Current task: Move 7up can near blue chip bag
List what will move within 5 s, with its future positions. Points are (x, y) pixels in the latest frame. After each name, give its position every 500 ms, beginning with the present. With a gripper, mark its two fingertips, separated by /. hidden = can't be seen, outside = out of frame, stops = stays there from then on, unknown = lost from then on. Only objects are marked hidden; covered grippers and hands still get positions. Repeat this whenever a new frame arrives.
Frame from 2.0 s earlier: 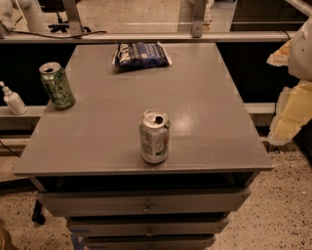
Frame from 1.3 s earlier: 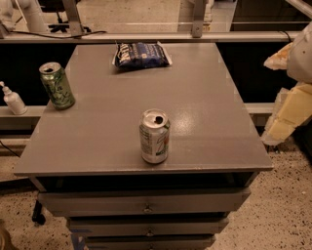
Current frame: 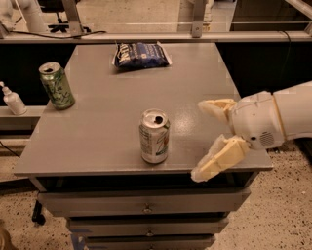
silver 7up can: (155, 137) (155, 137) (155, 137) (155, 137) (155, 137) (155, 137) (155, 137) (156, 132) (166, 124) (183, 112) (190, 104)
white gripper with yellow fingers: (200, 105)/(195, 176) (195, 103)/(191, 177) (195, 105)/(188, 178) (192, 107)/(182, 178) (186, 110)/(171, 176) (172, 117)/(158, 166) (158, 124)/(144, 155) (159, 120)/(147, 147) (170, 112)/(158, 140) (187, 101)/(174, 130) (194, 93)/(181, 121)

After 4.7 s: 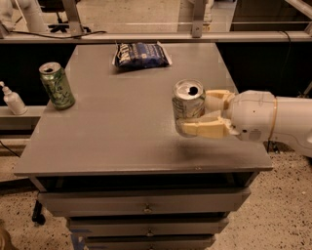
silver 7up can: (189, 108) (190, 102) (196, 93) (199, 77) (195, 66) (188, 58) (180, 51) (174, 47) (174, 50) (174, 54) (174, 55)
white gripper with yellow fingers: (193, 97)/(180, 126) (195, 91)/(182, 118) (200, 83)/(189, 107) (204, 68)/(191, 89) (200, 59)/(187, 76) (193, 51)/(179, 67) (185, 45)/(172, 60) (178, 42)/(166, 56) (178, 44)/(166, 58) (177, 47)/(166, 61) (178, 49)/(166, 63)

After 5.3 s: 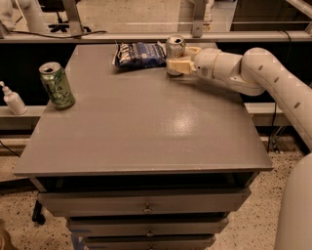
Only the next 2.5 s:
white gripper with yellow fingers: (178, 49)/(167, 63) (184, 46)/(166, 70) (197, 43)/(175, 75) (215, 41)/(190, 78) (227, 39)/(207, 82) (234, 39)/(220, 84)

